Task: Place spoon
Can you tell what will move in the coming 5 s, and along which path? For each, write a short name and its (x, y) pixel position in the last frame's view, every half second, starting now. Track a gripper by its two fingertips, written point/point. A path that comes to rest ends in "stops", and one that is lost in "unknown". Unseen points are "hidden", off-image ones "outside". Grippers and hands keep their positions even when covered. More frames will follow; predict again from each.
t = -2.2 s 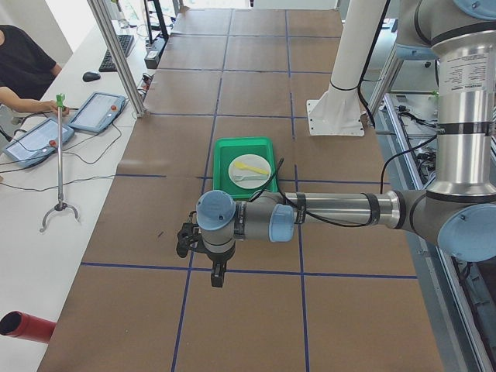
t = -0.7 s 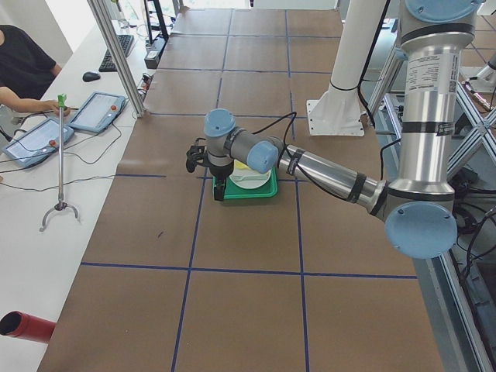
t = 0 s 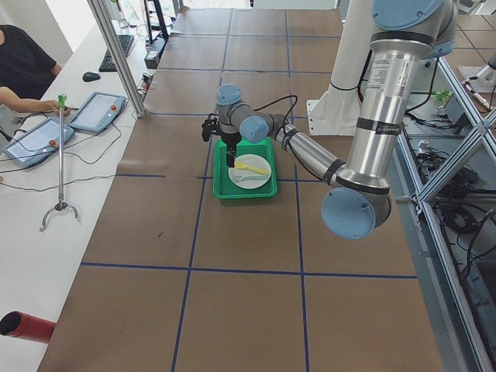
yellow plastic spoon: (250, 167) (250, 167) (250, 167) (250, 167) (250, 167) (250, 167) (250, 167) (249, 165) (244, 157) (239, 149) (239, 143)
robot's left gripper: (232, 168)/(234, 151) (240, 170)/(241, 154) (244, 172)/(245, 157) (245, 173)/(247, 162) (248, 173)/(249, 163) (249, 173)/(250, 164) (249, 170)/(250, 167) (249, 168)/(249, 166) (244, 162)/(245, 159) (239, 151)/(239, 149) (239, 142)/(239, 140)

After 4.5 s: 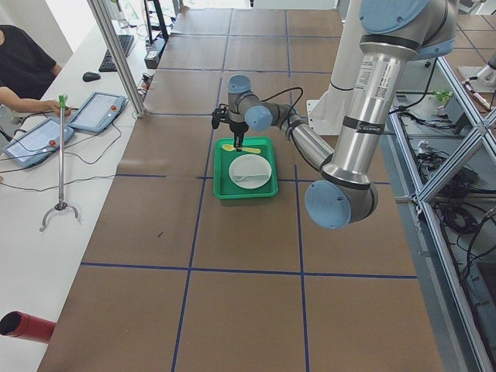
robot's left gripper: (239, 151)/(240, 149) (238, 142)/(238, 140) (240, 147)/(241, 145) (244, 150)/(244, 148) (245, 151)/(245, 149) (244, 150)/(244, 145) (235, 139)/(237, 127) (205, 142)/(212, 126) (190, 195)/(203, 177) (211, 261)/(220, 235) (223, 274)/(229, 246)

